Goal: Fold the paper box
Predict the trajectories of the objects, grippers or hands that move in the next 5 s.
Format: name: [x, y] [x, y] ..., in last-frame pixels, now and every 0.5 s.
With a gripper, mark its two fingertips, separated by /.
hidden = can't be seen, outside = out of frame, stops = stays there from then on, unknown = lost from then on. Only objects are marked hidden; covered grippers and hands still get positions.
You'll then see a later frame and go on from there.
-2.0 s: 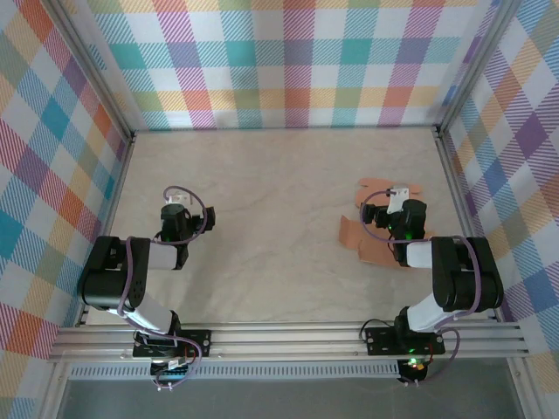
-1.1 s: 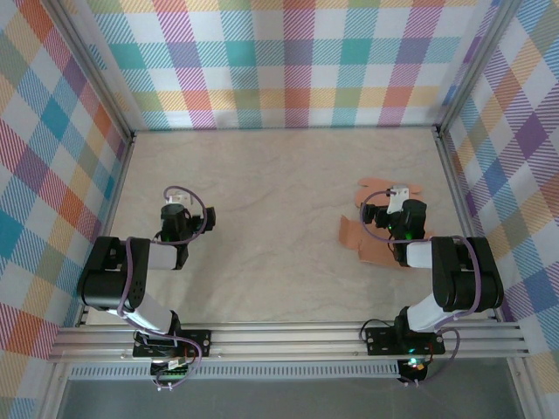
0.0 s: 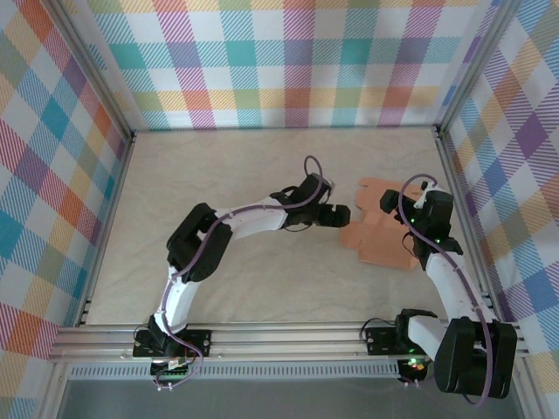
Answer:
salmon paper box: [389, 223] [389, 223] [357, 213] [302, 195] [289, 193] [289, 192] [290, 191] [284, 202] [276, 217] [273, 224] [274, 222]
robot's left gripper: [321, 216]/[345, 217] [343, 230]/[345, 230] [317, 226]/[317, 226] [269, 225]/[269, 225] [265, 222]/[265, 222] [270, 219]/[270, 219] [275, 218]/[276, 217] [242, 215]/[262, 196] [222, 197]/[250, 190] [241, 228]/[260, 222] [243, 234]/[262, 226]
robot's right gripper: [389, 195]/[415, 208] [387, 198]/[412, 211] [378, 198]/[400, 211] [351, 202]/[372, 214] [335, 199]/[350, 216] [322, 213]/[328, 224] [316, 212]/[316, 214] [315, 211]/[316, 211] [310, 222]/[310, 222] [307, 218]/[313, 220] [312, 214]/[312, 214]

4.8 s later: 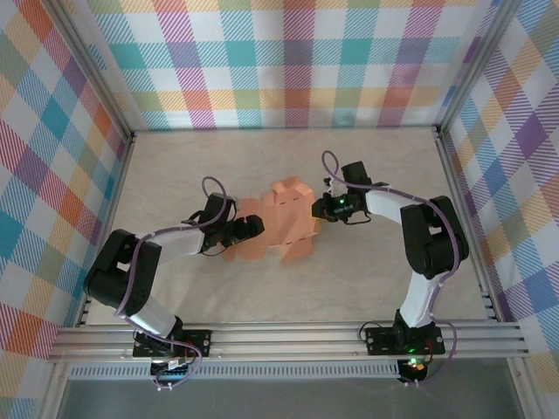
salmon paper box: [273, 223] [275, 222] [282, 226] [286, 231] [276, 240] [273, 242] [272, 242] [272, 240] stops
robot's left gripper: [243, 235]/[261, 228] [243, 233]/[263, 224] [233, 211]/[256, 205] [240, 210]/[263, 205] [263, 197]/[281, 200] [282, 192]/[291, 195] [296, 199]/[304, 202] [303, 201]/[310, 203] [296, 195]/[304, 198] [302, 200]/[310, 202] [291, 200]/[303, 203]
robot's right gripper: [310, 215]/[312, 216] [314, 217]/[314, 217] [321, 205]/[321, 205] [321, 204]/[321, 204] [312, 214]/[312, 214] [308, 216]/[308, 216] [308, 217]/[308, 217] [309, 219]/[309, 219] stops

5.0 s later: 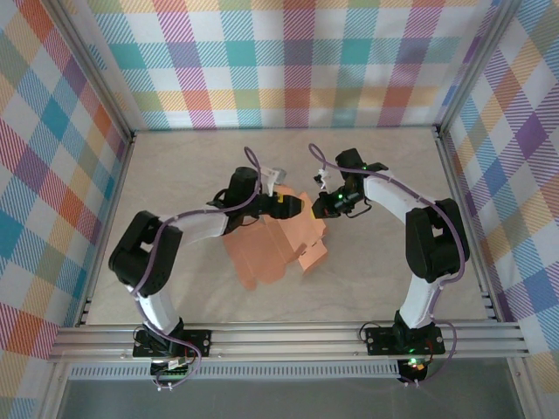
salmon paper box: [274, 237] [273, 237] [272, 237] [272, 237] [272, 236] [273, 234] [274, 232] [275, 228] [276, 222] stops
robot's left gripper: [290, 200]/[303, 203] [244, 209]/[264, 210] [252, 212]/[266, 213] [242, 204]/[260, 198] [249, 219]/[264, 206] [258, 218]/[270, 207] [253, 211]/[268, 207] [247, 205]/[264, 210] [249, 185]/[263, 191] [259, 189]/[269, 195] [267, 203]/[274, 208]
robot's right gripper: [313, 217]/[313, 217] [311, 213]/[311, 213] [307, 214]/[307, 214] [308, 214]/[308, 214] [308, 213]/[308, 213] [306, 213]/[306, 213] [309, 212]/[309, 212] [312, 207]/[312, 207] stops

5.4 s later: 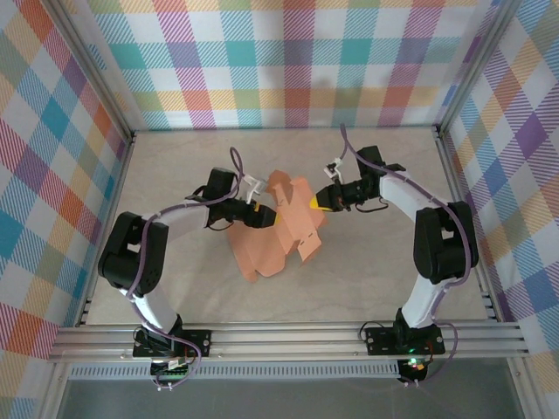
salmon paper box: [276, 227] [276, 227] [278, 229] [282, 235] [281, 246] [280, 248] [281, 255] stops
robot's left gripper: [271, 214]/[279, 218] [276, 218]/[285, 221] [265, 215]/[281, 221] [251, 202]/[271, 209] [276, 195]/[287, 204] [292, 202]/[298, 208] [296, 205]/[296, 205] [295, 209]/[295, 209] stops
robot's right gripper: [311, 206]/[311, 206] [307, 207]/[307, 207] [315, 210]/[315, 210] [321, 216]/[321, 216] [315, 218]/[315, 218] [314, 222]/[314, 222] [309, 222]/[316, 220] [313, 222]/[318, 219] [313, 224]/[314, 223] stops

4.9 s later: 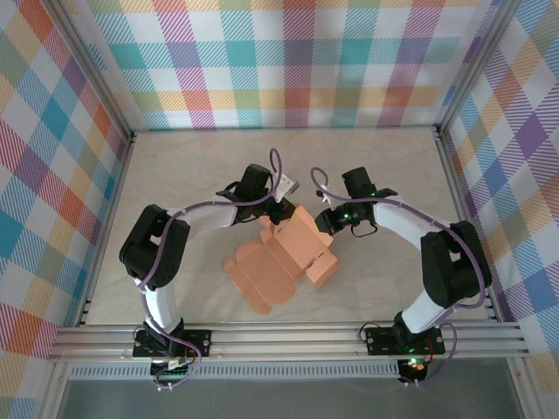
salmon paper box: [280, 258] [293, 249] [298, 250] [299, 242] [301, 234] [300, 232] [300, 234] [300, 237] [300, 242] stops
robot's left gripper: [295, 209]/[295, 209] [264, 187]/[286, 197] [225, 190]/[251, 187] [219, 198]/[243, 191] [229, 194]/[249, 188] [233, 194]/[253, 189] [233, 196]/[253, 191] [241, 195]/[260, 194] [257, 203]/[268, 204] [266, 212]/[274, 215] [272, 218]/[279, 222]
robot's right gripper: [315, 226]/[315, 226] [324, 219]/[324, 219] [318, 216]/[318, 216] [316, 210]/[316, 210] [313, 206]/[313, 206] [310, 203]/[310, 203] [305, 214]/[305, 214] stops

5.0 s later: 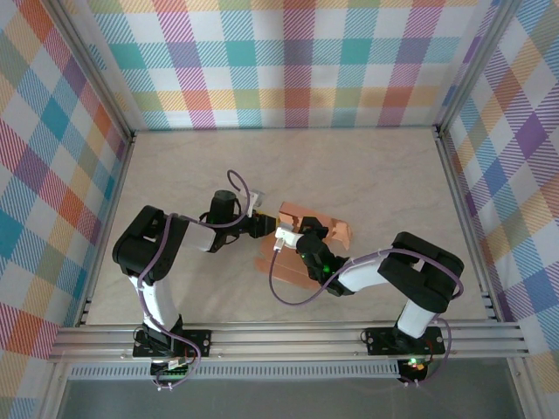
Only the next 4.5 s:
robot's left gripper: [272, 218]/[279, 222] [274, 220]/[281, 225] [279, 221]/[286, 227] [282, 218]/[286, 221] [285, 216]/[290, 220] [286, 215]/[291, 217] [287, 214]/[288, 214] stops
robot's right gripper: [306, 217]/[306, 217] [306, 217]/[306, 217] [306, 217]/[306, 217] [307, 217]/[307, 217] [308, 217]/[308, 217] [307, 217]/[307, 217] [306, 217]/[306, 217] [306, 218]/[306, 218] [299, 229]/[307, 215] [304, 233]/[324, 212]

